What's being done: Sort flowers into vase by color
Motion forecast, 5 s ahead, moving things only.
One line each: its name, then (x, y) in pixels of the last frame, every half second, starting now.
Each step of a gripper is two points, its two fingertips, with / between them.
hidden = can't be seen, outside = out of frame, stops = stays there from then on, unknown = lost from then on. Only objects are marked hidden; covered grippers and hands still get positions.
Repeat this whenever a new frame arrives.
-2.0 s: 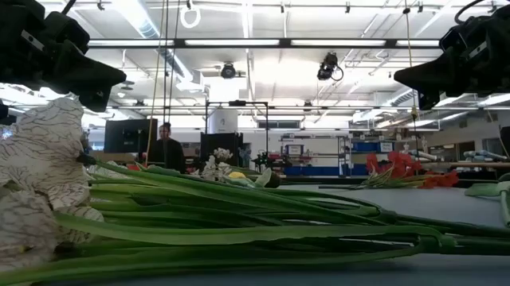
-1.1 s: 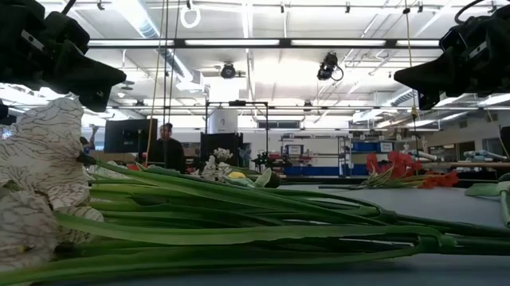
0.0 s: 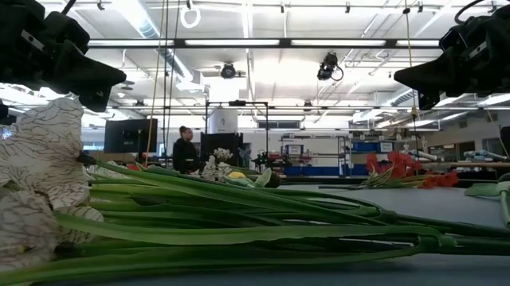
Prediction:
robot's left gripper: (123, 79)/(121, 77) (123, 79)/(121, 77) (123, 79)/(121, 77) (123, 79)/(121, 77) (130, 68)/(128, 66) (124, 5)/(122, 2) (134, 29)/(133, 25) (151, 84)/(151, 80) (147, 101)/(149, 96) (137, 131)/(143, 117) (141, 136)/(148, 124)
robot's right gripper: (396, 75)/(395, 76) (396, 75)/(395, 76) (396, 75)/(395, 76) (392, 73)/(391, 74) (392, 65)/(391, 66) (390, 84)/(390, 86) (387, 89)/(388, 92) (383, 115)/(385, 118) (393, 127)/(395, 129) (459, 152)/(484, 159) (500, 184)/outside

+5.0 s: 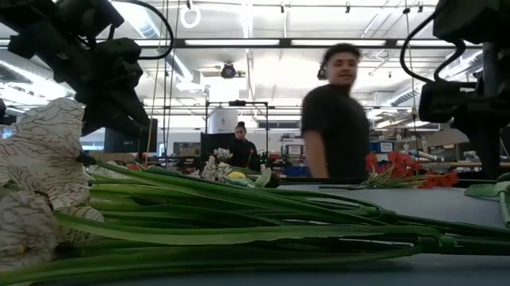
dark bud flower with pale leaves: (494, 197) (494, 197) (489, 191) (476, 177) (445, 135) (410, 68) hidden hidden hidden hidden hidden
robot's left gripper: (141, 136)/(148, 124) (144, 138)/(151, 125) (156, 120)/(162, 107) (169, 97)/(173, 84) (189, 60)/(190, 45) (205, 23)/outside outside stops
robot's right gripper: (500, 184)/outside (487, 203)/outside (491, 206)/outside (474, 192)/(478, 193) (425, 135)/(427, 136) (384, 56)/(385, 57) outside outside outside outside outside

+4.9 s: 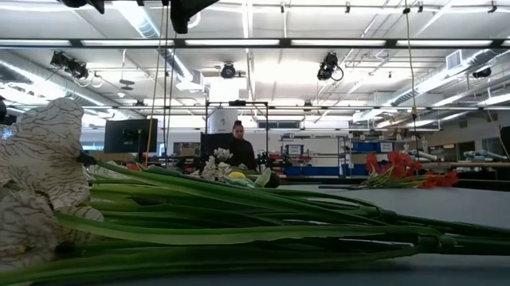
robot's right gripper: outside outside outside outside outside outside/(331, 16) (281, 80)/(289, 95) (256, 136)/(264, 142) (258, 153)/(261, 153) (262, 164)/(263, 162) (266, 166)/(266, 164)

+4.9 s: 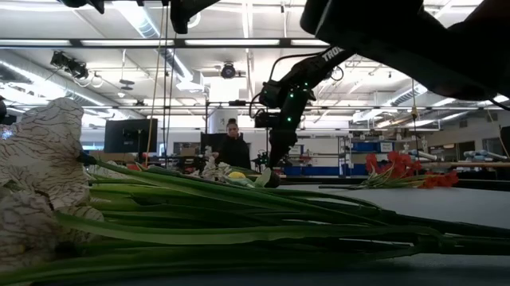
small white flower bunch: (231, 172) (231, 172) (233, 174) (233, 174) (237, 150) (241, 120) (250, 90) (285, 54) (336, 14) hidden hidden
robot's right gripper: (267, 165)/(268, 163) (263, 170)/(262, 168) (283, 189)/(279, 188) (279, 189)/(278, 189) (280, 175)/(280, 175) (257, 118)/(257, 118) (257, 106)/(257, 106) (284, 53)/(284, 53) outside outside outside

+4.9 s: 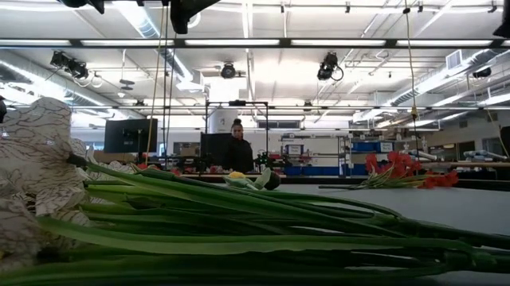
robot's right gripper: outside outside outside outside outside outside outside outside outside/(328, 15) (295, 101)/(301, 109) (320, 155)/(325, 159)

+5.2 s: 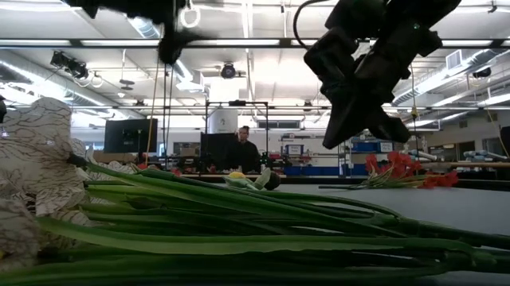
dark bud flower with pale leaves: (257, 181) (257, 181) (257, 181) (255, 182) (258, 183) (266, 183) (266, 183) (267, 183) (272, 129) (304, 46) (313, 21)
yellow flower: (237, 177) (237, 177) (237, 177) (235, 178) (234, 178) (234, 178) (234, 178) (226, 179) (217, 171) (207, 174) (204, 180)
robot's left gripper: (217, 45)/(223, 11) (229, 114)/(246, 88) (253, 149)/(272, 136) (263, 180)/(284, 170) (261, 183)/(273, 178) (266, 131)/(274, 127) (262, 175)/(282, 166) (262, 194)/(271, 192) (289, 137)/(290, 136) (326, 30)/(326, 29) outside
robot's right gripper: (321, 147)/(323, 148) (345, 155)/(346, 157) (396, 159)/(397, 159) (402, 136)/(403, 137) (397, 134)/(397, 134) (395, 133)/(396, 133) (396, 133)/(397, 134) (398, 133)/(399, 133) (377, 109)/(380, 112) (328, 19)/(332, 40) outside/(323, 9)

